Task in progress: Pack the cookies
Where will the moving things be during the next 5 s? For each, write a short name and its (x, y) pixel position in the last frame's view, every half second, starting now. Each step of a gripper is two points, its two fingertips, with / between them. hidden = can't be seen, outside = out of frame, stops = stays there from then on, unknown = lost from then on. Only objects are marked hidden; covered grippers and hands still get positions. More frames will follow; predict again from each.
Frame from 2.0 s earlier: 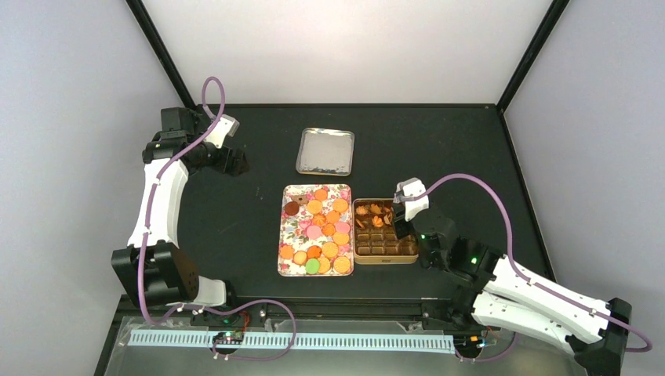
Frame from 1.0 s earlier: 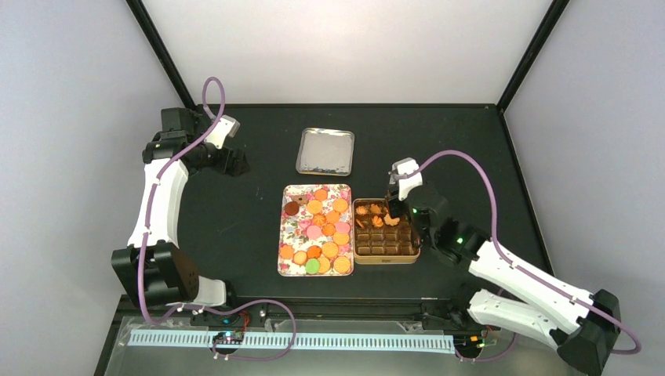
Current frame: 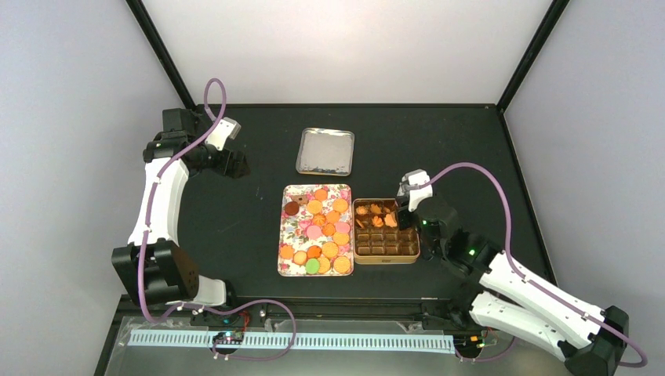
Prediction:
metal tongs with white handle: (401, 199) (389, 189) (390, 190) (394, 193) (397, 196) (400, 198) (401, 198) (400, 198) (399, 197) (395, 192) (391, 189)
right gripper: (398, 218)/(403, 211) (385, 206)/(391, 198) (385, 208)/(391, 201) (390, 212)/(396, 205) (394, 215)/(399, 208) (397, 218)/(402, 211) (399, 219)/(404, 212) (398, 219)/(404, 211) (397, 218)/(402, 210) (391, 212)/(396, 204) (387, 208)/(393, 200)

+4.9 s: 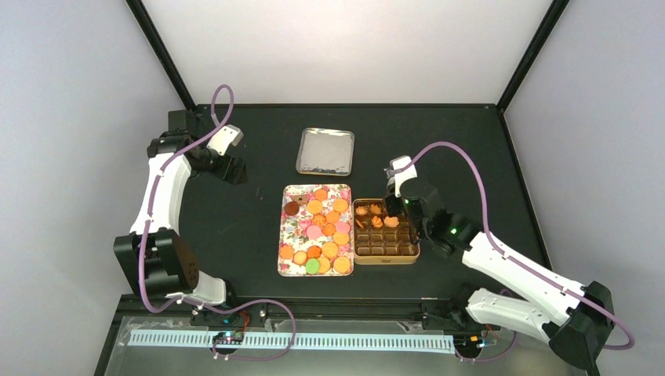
metal tongs with white handle: (391, 188) (396, 195) (388, 192) (351, 188) (332, 181) (323, 178) (323, 178) (323, 178) (323, 178) (322, 179) (320, 173)
dark brown round cookie: (292, 208) (292, 208) (292, 208) (281, 212) (238, 227) (219, 234) (219, 234) hidden hidden hidden hidden
left gripper: (234, 184)/(246, 182) (234, 184)/(246, 182) (234, 183)/(246, 180) (235, 184)/(247, 181) (241, 187)/(252, 186) (249, 192)/(258, 190) (292, 183)/(302, 176) (317, 182)/(327, 173) (316, 182)/(326, 173) (315, 182)/(324, 173) (307, 179)/(315, 170)
right gripper: (386, 207)/(392, 199) (394, 214)/(399, 207) (395, 219)/(400, 211) (395, 221)/(400, 211) (394, 214)/(398, 202) (391, 209)/(395, 197) (389, 206)/(393, 193) (391, 207)/(395, 194) (393, 208)/(396, 194) (395, 210)/(398, 195) (390, 211)/(387, 196)

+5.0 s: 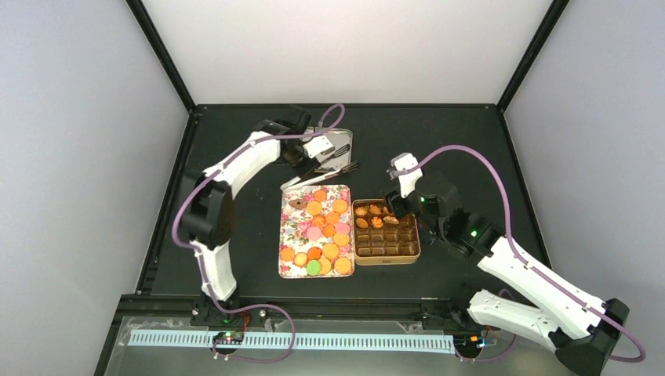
metal tongs with white handle: (320, 172) (315, 210) (316, 220) (316, 219) (317, 218) (355, 222) (360, 238) (344, 265) (337, 278) (337, 278) (337, 272)
left gripper: (306, 179)/(315, 169) (290, 210)/(295, 202) (292, 217)/(297, 209) (293, 216)/(298, 208) (293, 216)/(298, 207) (297, 211)/(302, 194) (298, 225)/(304, 215) (293, 227)/(302, 218) (282, 222)/(292, 214) (267, 214)/(279, 208) (267, 215)/(279, 209)
right gripper: (390, 211)/(387, 196) (369, 218)/(367, 209) (350, 220)/(352, 213) (343, 219)/(345, 210) (341, 217)/(343, 209) (361, 226)/(361, 215) (368, 226)/(365, 216) (354, 236)/(353, 225) (341, 253)/(345, 244) (332, 271)/(342, 266) (329, 267)/(339, 261)

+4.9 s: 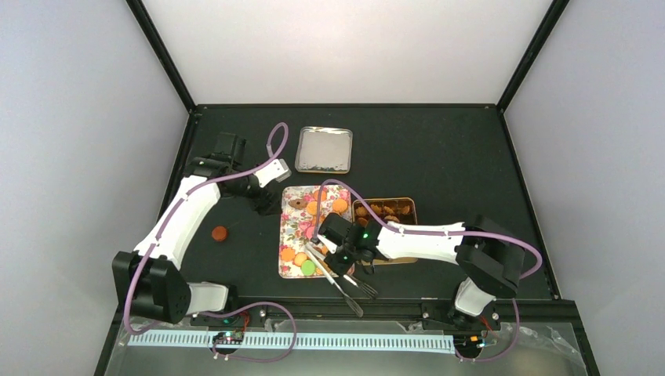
metal tongs with white handle: (338, 275) (333, 250) (324, 191) (319, 159) (314, 162) (314, 164) (315, 166) (318, 168) (321, 169) (340, 169) (371, 181)
left gripper: (266, 215)/(279, 210) (270, 212)/(284, 207) (296, 217)/(301, 195) (309, 213)/(310, 192) (309, 207)/(310, 194) (309, 204)/(312, 195) (309, 206)/(313, 197) (310, 207)/(314, 198) (312, 209)/(315, 198) (311, 214)/(311, 192) (303, 217)/(306, 209)
right gripper: (329, 270)/(340, 264) (329, 249)/(338, 243) (330, 194)/(330, 184) (326, 164)/(322, 154) (318, 177)/(328, 151) (319, 191)/(326, 158) (315, 184)/(325, 166) (314, 180)/(324, 168) (314, 179)/(323, 165) (333, 175)/(338, 167) (368, 187)/(368, 180)

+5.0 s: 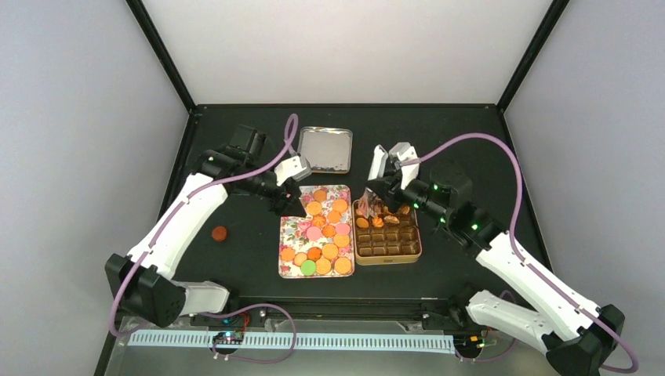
metal tongs with white handle: (373, 182) (396, 189) (399, 190) (401, 190) (399, 191) (371, 184) (332, 188) (310, 192) (300, 194) (309, 197) (317, 197)
left gripper: (302, 217)/(306, 210) (289, 224)/(297, 218) (279, 235)/(290, 228) (274, 238)/(287, 233) (274, 238)/(287, 233) (269, 235)/(281, 229) (257, 226)/(268, 220) (249, 222)/(261, 217) stops
right gripper: (370, 188)/(370, 181) (394, 200)/(395, 191) (397, 204)/(398, 194) (398, 206)/(400, 196) (396, 207)/(398, 198) (369, 196)/(370, 187) (329, 199)/(328, 191) (308, 205)/(311, 197) (297, 207)/(302, 200) (305, 210)/(310, 202) (313, 210)/(318, 203)

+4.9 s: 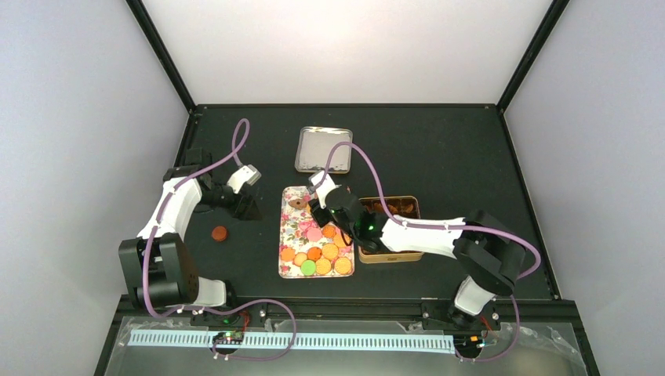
metal tongs with white handle: (316, 199) (322, 190) (347, 178) (349, 182) (340, 188) (335, 194) (336, 196) (338, 199) (339, 202) (337, 197) (334, 195)
right gripper: (312, 212)/(317, 205) (318, 202)/(322, 194) (345, 187)/(347, 177) (345, 191)/(349, 183) (335, 199)/(340, 192) (331, 204)/(336, 197) (331, 207)/(337, 200) stops

